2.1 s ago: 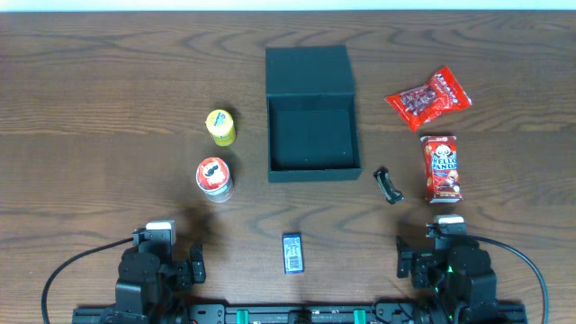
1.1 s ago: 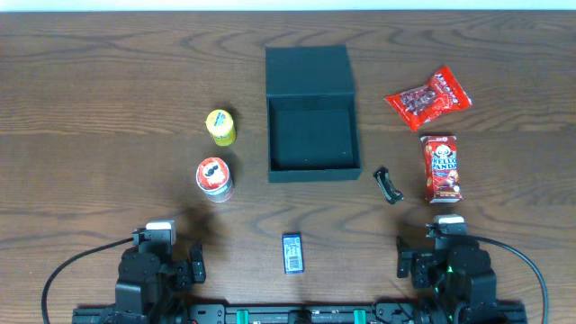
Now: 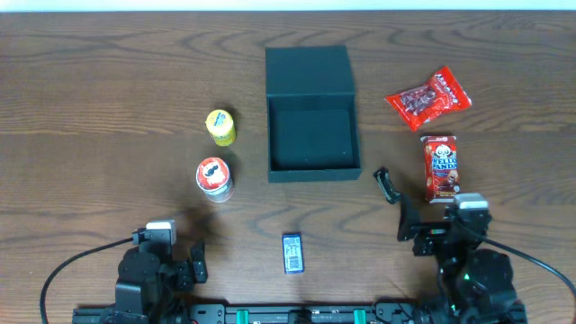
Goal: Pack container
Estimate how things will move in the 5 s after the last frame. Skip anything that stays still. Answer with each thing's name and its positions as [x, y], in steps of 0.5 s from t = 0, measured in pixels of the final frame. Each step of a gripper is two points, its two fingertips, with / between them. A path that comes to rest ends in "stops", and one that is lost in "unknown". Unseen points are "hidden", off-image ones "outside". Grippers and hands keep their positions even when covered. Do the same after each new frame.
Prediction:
robot's left gripper: [157, 241]/[201, 241] [174, 234]/[216, 237] [197, 229]/[234, 237] [179, 231]/[219, 236] [171, 227]/[213, 225] stops
robot's right gripper: [405, 195]/[455, 193] [416, 173]/[466, 176] [407, 84]/[458, 101] [396, 70]/[443, 88] [472, 37]/[493, 86] [439, 42]/[455, 83] [431, 60]/[448, 100] [422, 68]/[435, 106] [418, 74]/[431, 111] [419, 83]/[432, 118] [422, 84]/[436, 119]

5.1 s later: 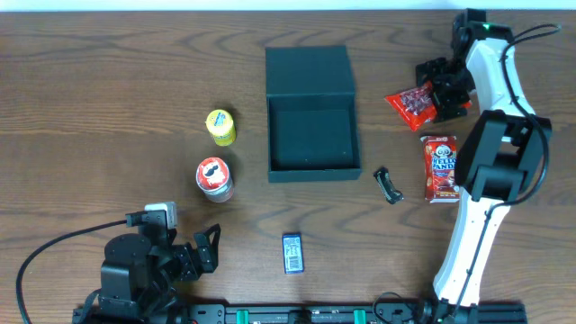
red candy bag: [429, 98] [430, 98] [431, 99] [432, 99] [437, 80] [428, 50] [358, 86] [334, 111] [325, 127] [323, 134] [327, 135]
robot's right gripper: [421, 86]/[435, 121] [419, 90]/[428, 116] [424, 91]/[430, 106] [427, 96]/[429, 101] [428, 96]/[430, 100] [442, 40]/[446, 44] [349, 92]/[353, 93] [335, 115]/[336, 115] [328, 119]/[329, 119] [325, 130]/[326, 130] [323, 129]/[336, 129]

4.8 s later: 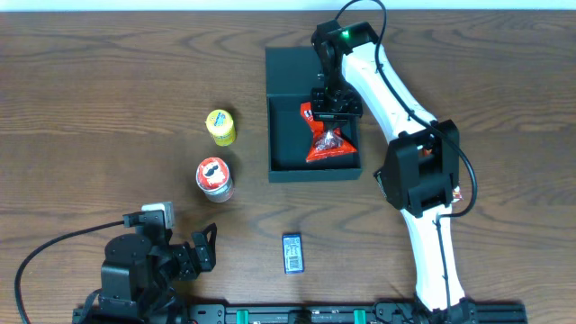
robot's left gripper: [170, 229]/[212, 227] [170, 229]/[212, 227] [170, 229]/[212, 227] [170, 233]/[213, 230] [163, 217]/[205, 207] [188, 204]/[231, 205] [194, 188]/[236, 187] [197, 178]/[238, 175] [199, 174]/[229, 170] stops
robot's right gripper: [329, 129]/[329, 129] [309, 128]/[350, 130] [309, 127]/[350, 129] [328, 96]/[379, 97] [377, 101]/[436, 103] [384, 97]/[445, 99] [389, 89]/[451, 92] [393, 87]/[455, 90] stops

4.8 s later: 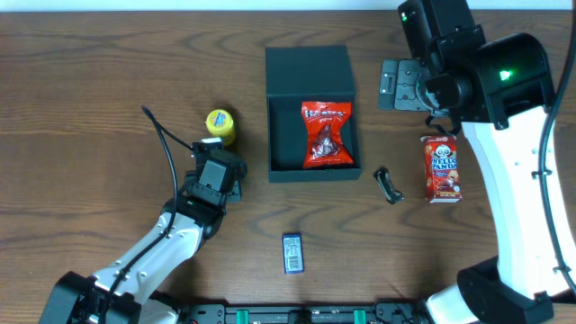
robot's left gripper: [202, 173]/[227, 171] [203, 173]/[227, 171] [211, 184]/[233, 184] [235, 155]/[261, 158] [286, 132]/[308, 137] [286, 148]/[305, 151] [282, 149]/[301, 152] [276, 147]/[303, 152] [271, 142]/[310, 150] [288, 104]/[323, 121] [290, 89]/[321, 114]

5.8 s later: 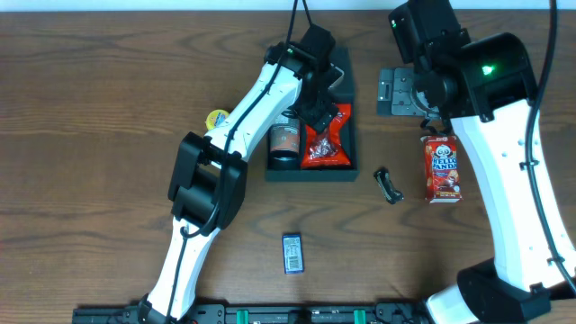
small Pringles can: [284, 136] [286, 141] [287, 147] [288, 152] stops
robot's left gripper: [294, 102]/[323, 125] [284, 112]/[314, 133] [285, 128]/[315, 148] [286, 132]/[317, 153] [283, 117]/[316, 140] [232, 105]/[278, 133] [199, 144]/[246, 155] [205, 164]/[245, 163] [200, 148]/[239, 144] [200, 134]/[238, 129] [206, 128]/[244, 127]

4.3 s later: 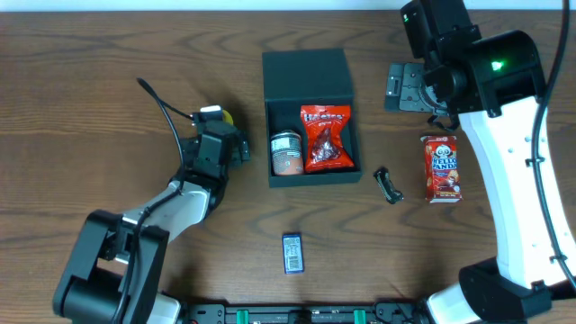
yellow gum jar: [220, 127] [220, 127] hidden hidden hidden hidden hidden hidden [275, 114] stops
robot's left gripper: [197, 138]/[235, 132] [205, 133]/[242, 131] [208, 123]/[242, 123] [214, 124]/[237, 124] [214, 124]/[237, 124] [210, 115]/[234, 116] [234, 58]/[262, 70] [263, 83]/[278, 103] [282, 94]/[290, 117] [279, 98]/[284, 121] [280, 100]/[285, 123]
robot's right gripper: [401, 92]/[462, 97] [401, 90]/[461, 95] [401, 89]/[461, 95] [401, 89]/[461, 95] [401, 89]/[461, 95] [401, 89]/[461, 94] [402, 92]/[462, 98] [446, 89]/[504, 109] [465, 88]/[521, 114] stops

